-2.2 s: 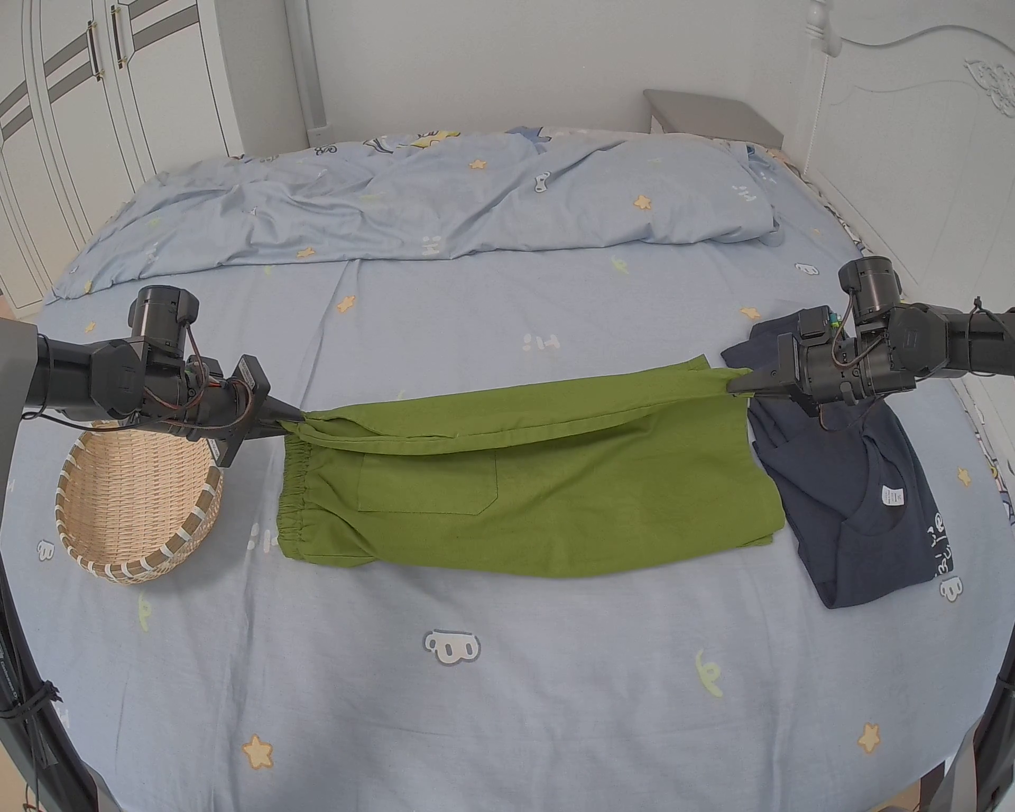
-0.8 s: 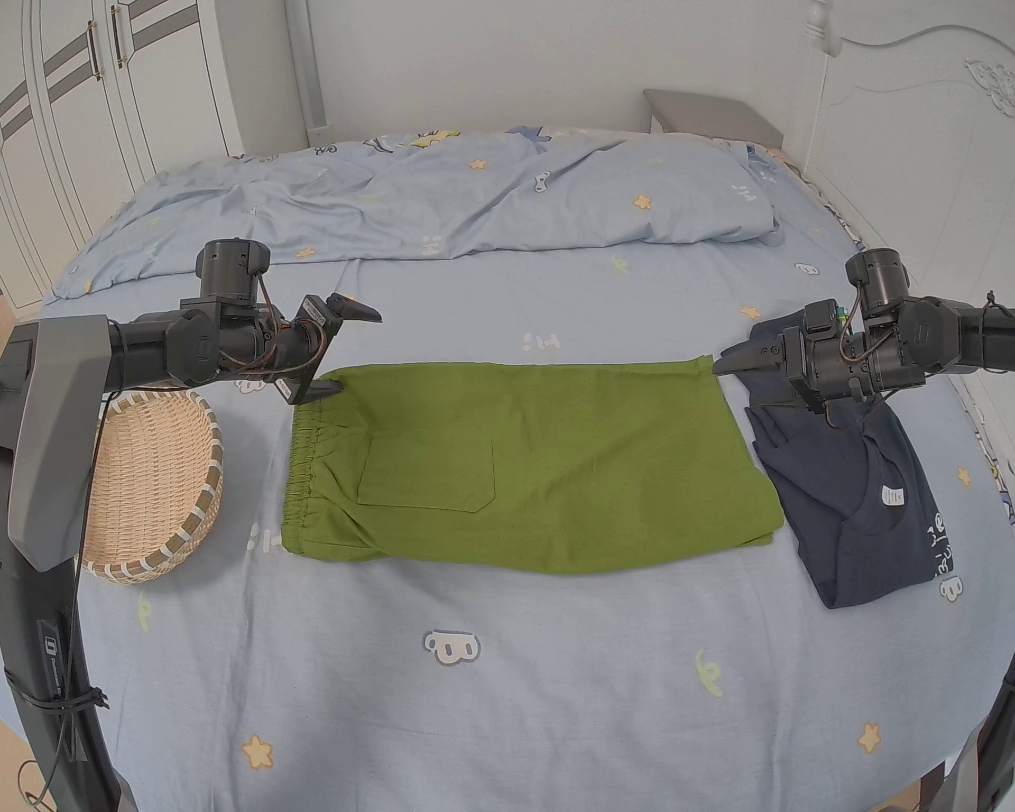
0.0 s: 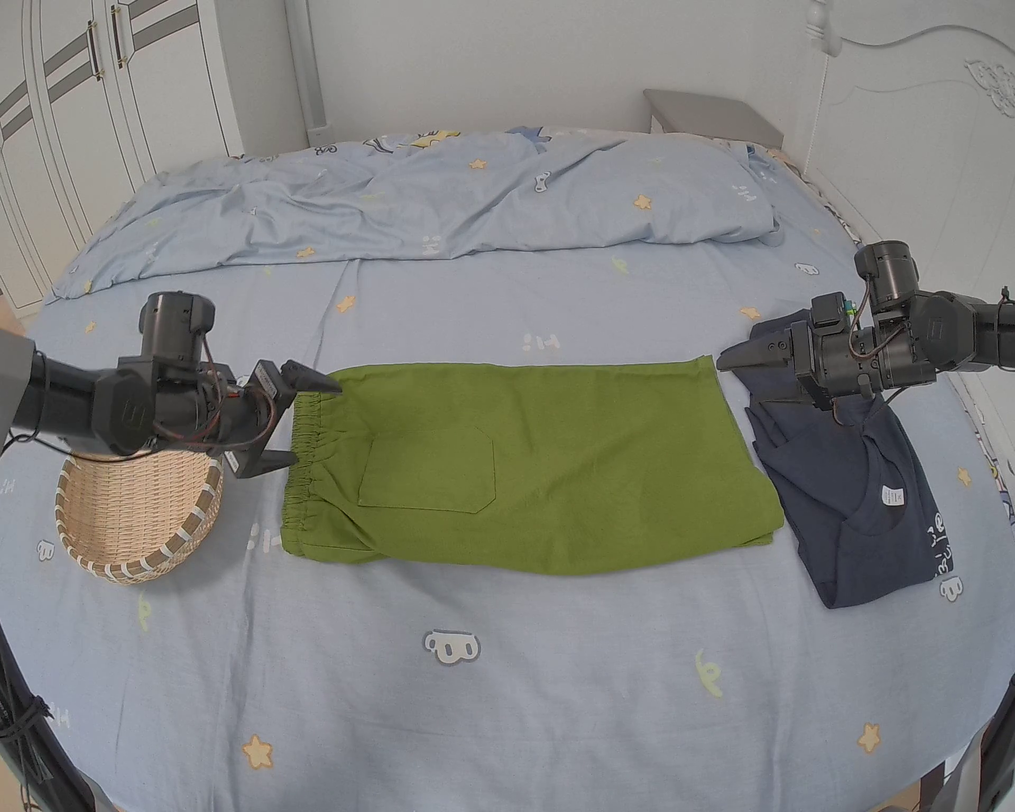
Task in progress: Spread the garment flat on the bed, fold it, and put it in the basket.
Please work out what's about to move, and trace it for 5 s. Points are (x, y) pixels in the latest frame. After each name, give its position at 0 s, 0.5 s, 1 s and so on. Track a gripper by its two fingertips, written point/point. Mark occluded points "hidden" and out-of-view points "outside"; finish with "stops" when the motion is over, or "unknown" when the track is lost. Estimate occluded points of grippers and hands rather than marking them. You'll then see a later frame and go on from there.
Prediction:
green shorts: (527, 465) (527, 465) (527, 465) (526, 464) (524, 464) (520, 463) (512, 463) (504, 463) (513, 503) (522, 543) (531, 584)
robot's left gripper: (292, 454)/(332, 389) (270, 498)/(310, 451) (295, 505)/(334, 463) (314, 515)/(344, 472) (328, 496)/(332, 488) (304, 465)/(307, 456) (295, 454)/(298, 445) (296, 455)/(299, 446) (297, 457)/(300, 447) (301, 494)/(305, 485) (291, 596)/(296, 590)
robot's right gripper: (715, 368)/(750, 397) (712, 374)/(747, 401) (711, 374)/(746, 400) (710, 376)/(746, 402) (715, 400)/(751, 427) (738, 475)/(775, 494) (714, 507)/(750, 525) (697, 500)/(725, 532) (708, 516)/(710, 519) (736, 522)/(738, 526) (763, 627)/(765, 629)

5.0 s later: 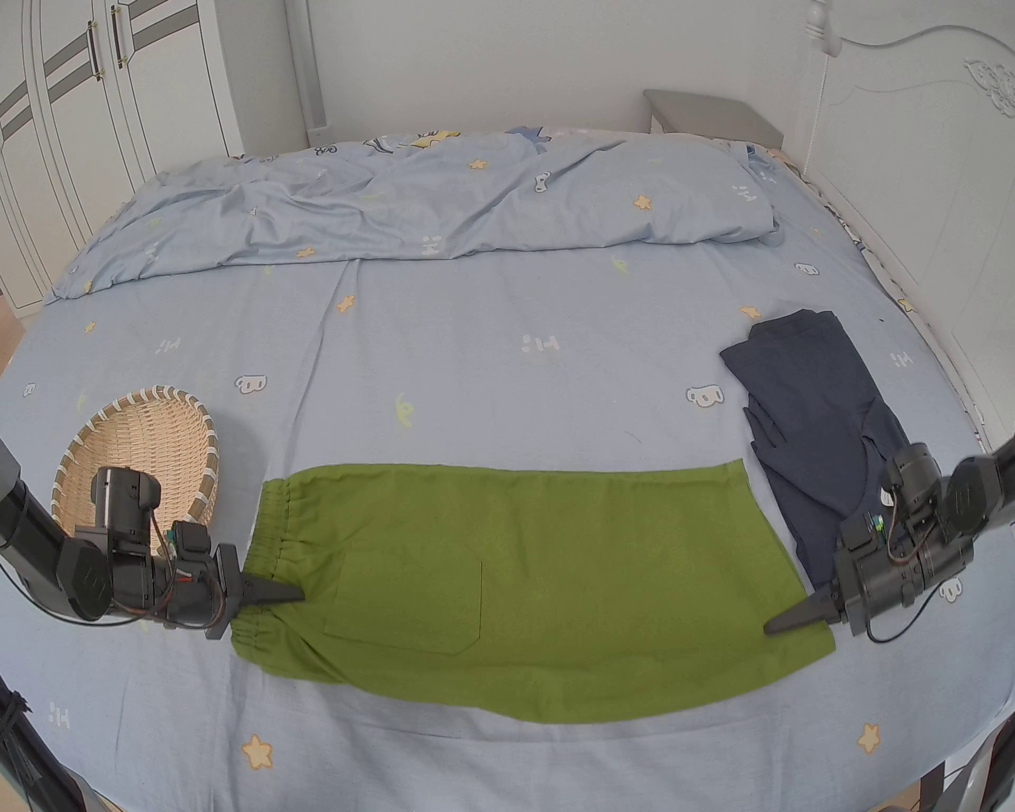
green shorts: (531, 584) (516, 640) (498, 674) (452, 679) (452, 669) (487, 657) (540, 662) (559, 671) (569, 682) stops
robot's left gripper: (291, 596)/(296, 590) (272, 700)/(278, 696) (252, 693)/(258, 689) (191, 669)/(198, 669) (196, 614)/(204, 615) (298, 576)/(312, 582) (472, 600)/(492, 607) (555, 613)/(576, 617) (590, 627)/(713, 645) (539, 596)/(652, 579) (377, 588)/(441, 555)
robot's right gripper: (763, 627)/(765, 629) (758, 714)/(760, 714) (753, 703)/(773, 705) (785, 576)/(796, 595) (792, 563)/(798, 578) (790, 575)/(797, 586) (786, 579)/(795, 590) (781, 580)/(791, 593) (780, 581)/(791, 593) (761, 607)/(775, 611) (624, 701)/(675, 671)

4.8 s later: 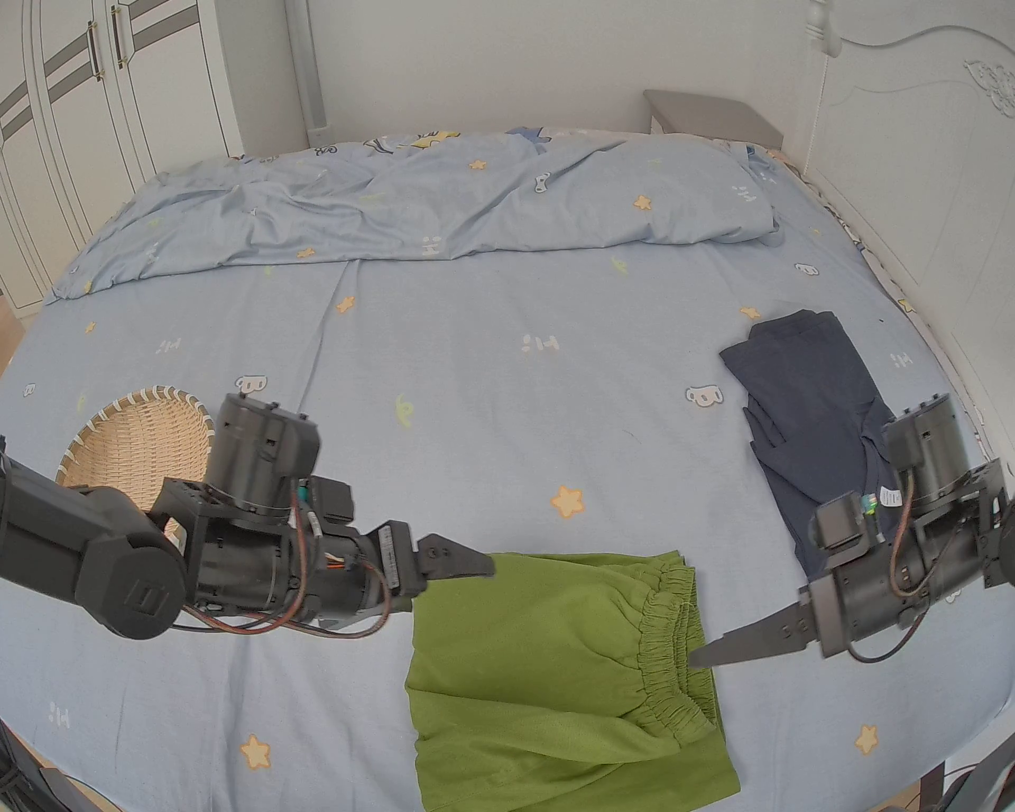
green shorts: (569, 687) (573, 687) (577, 687) (589, 687) (592, 687) (590, 687) (588, 686) (555, 680) (505, 633) (473, 592) (452, 571)
robot's left gripper: (409, 594)/(487, 560) (376, 625)/(434, 596) (395, 651)/(457, 627) (427, 676)/(492, 657) (468, 693)/(536, 672) (489, 692)/(554, 668) (523, 685)/(529, 683) (491, 683)/(498, 681) (454, 589)/(461, 586) (442, 540)/(449, 537) (401, 506)/(408, 502)
robot's right gripper: (690, 661)/(721, 643) (577, 729)/(635, 697) (609, 791)/(662, 753) (648, 767)/(695, 735) (645, 762)/(689, 730) (645, 762)/(687, 730) (645, 759)/(687, 726) (675, 644)/(716, 630) (737, 536)/(769, 540) (748, 523)/(778, 528) (752, 520)/(781, 525)

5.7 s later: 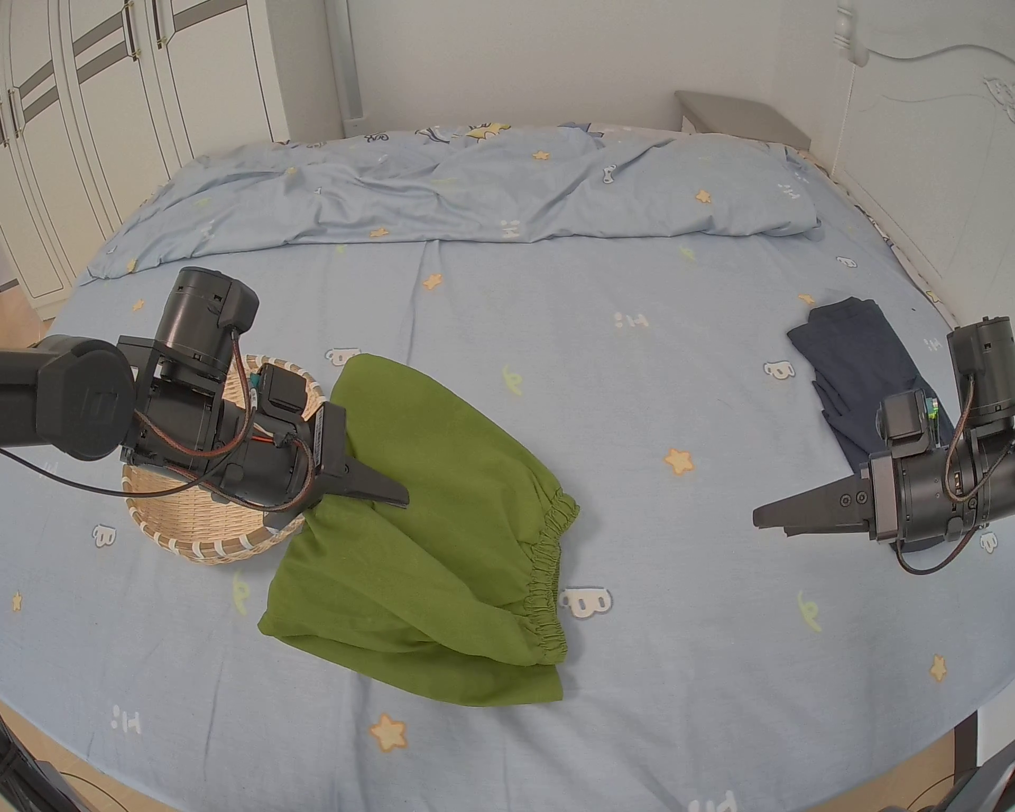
green shorts: (423, 542) (424, 537) (397, 499) (342, 436) (290, 376) (295, 458) stops
robot's left gripper: (395, 492)/(401, 488) (415, 494)/(422, 492) (380, 445)/(386, 445) (327, 355)/(332, 354) (252, 297)/(256, 294) (246, 440)/(251, 437) (250, 480)/(256, 478) (239, 486)/(274, 473) (192, 444)/(254, 424) (103, 511)/(175, 520) (41, 641)/(104, 668)
robot's right gripper: (752, 521)/(781, 525) (751, 522)/(780, 527) (754, 517)/(784, 522) (761, 511)/(789, 517) (768, 508)/(795, 513) (766, 514)/(792, 518) (764, 518)/(790, 521) (764, 518)/(790, 521) (776, 515)/(800, 513) (880, 622)/(895, 567) (934, 744)/(949, 663)

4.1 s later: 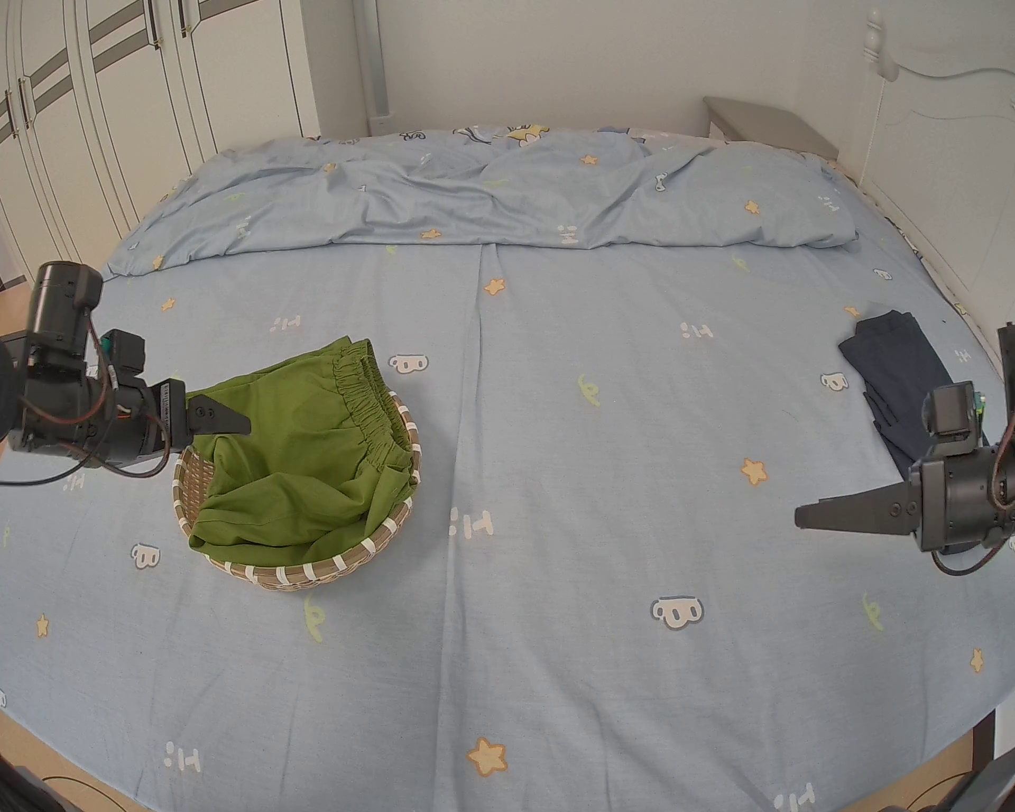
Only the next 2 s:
robot's left gripper: (180, 439)/(244, 421) (81, 534)/(151, 549) (45, 662)/(106, 685) (35, 676)/(97, 701) (46, 679)/(121, 723)
robot's right gripper: (793, 519)/(814, 509) (897, 655)/(911, 592) (929, 764)/(950, 684) (926, 730)/(971, 675) (957, 683)/(1011, 643)

